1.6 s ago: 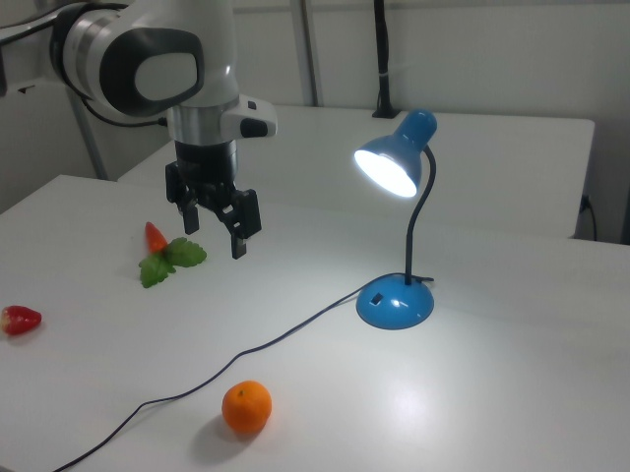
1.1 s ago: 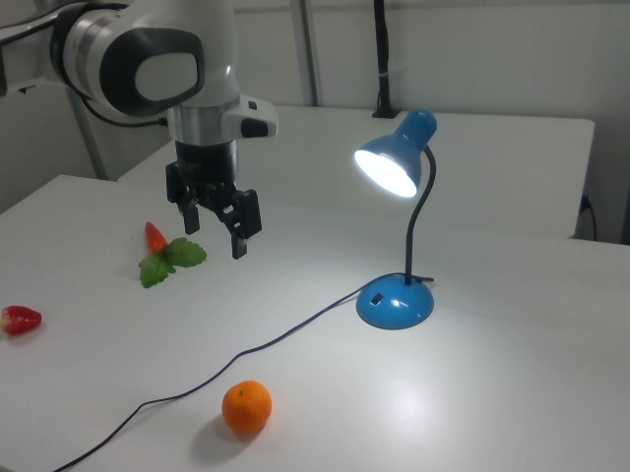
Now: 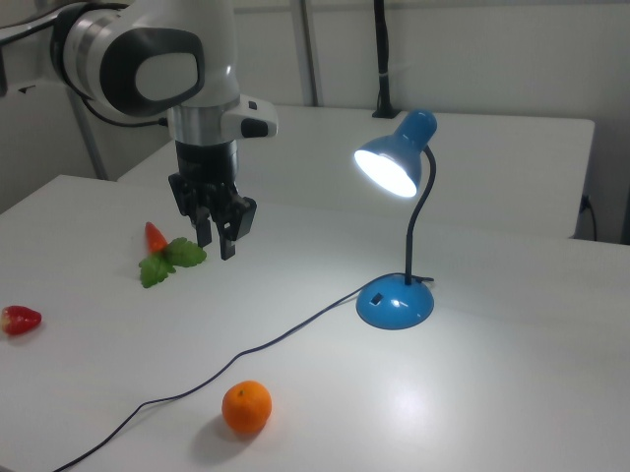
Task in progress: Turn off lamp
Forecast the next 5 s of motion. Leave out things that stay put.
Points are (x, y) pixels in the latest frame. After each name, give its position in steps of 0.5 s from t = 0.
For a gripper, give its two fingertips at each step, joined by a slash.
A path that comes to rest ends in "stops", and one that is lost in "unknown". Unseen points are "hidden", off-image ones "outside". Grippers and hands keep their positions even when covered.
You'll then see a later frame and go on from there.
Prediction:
robot gripper: (205, 245)/(226, 258) (226, 248)/(242, 257) (247, 251)/(257, 257) (269, 254)/(274, 257) (308, 266)/(312, 269) (343, 277)/(346, 279) (362, 281)/(365, 284) (369, 287)/(372, 290) (373, 292)/(376, 295) (375, 296)/(378, 299) (375, 297)/(378, 300)

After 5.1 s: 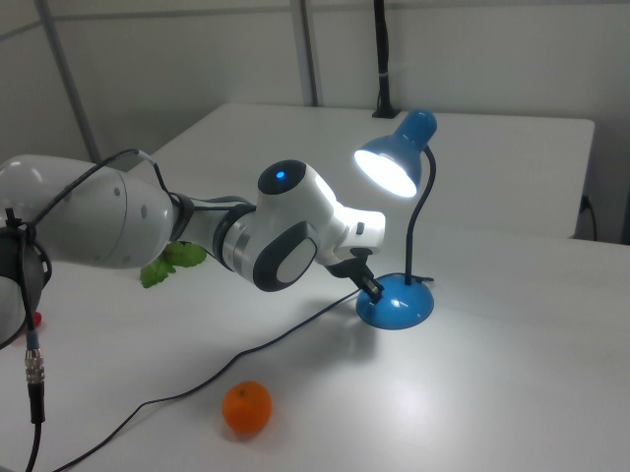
robot gripper: (375, 297)/(378, 300) (375, 298)/(378, 301) (375, 298)/(378, 301) (375, 299)/(378, 302) (359, 299)/(363, 301) (344, 298)/(349, 301) (315, 291)/(326, 297) (268, 276)/(293, 287) (221, 260)/(260, 277) (197, 252)/(245, 272) (203, 252)/(250, 272)

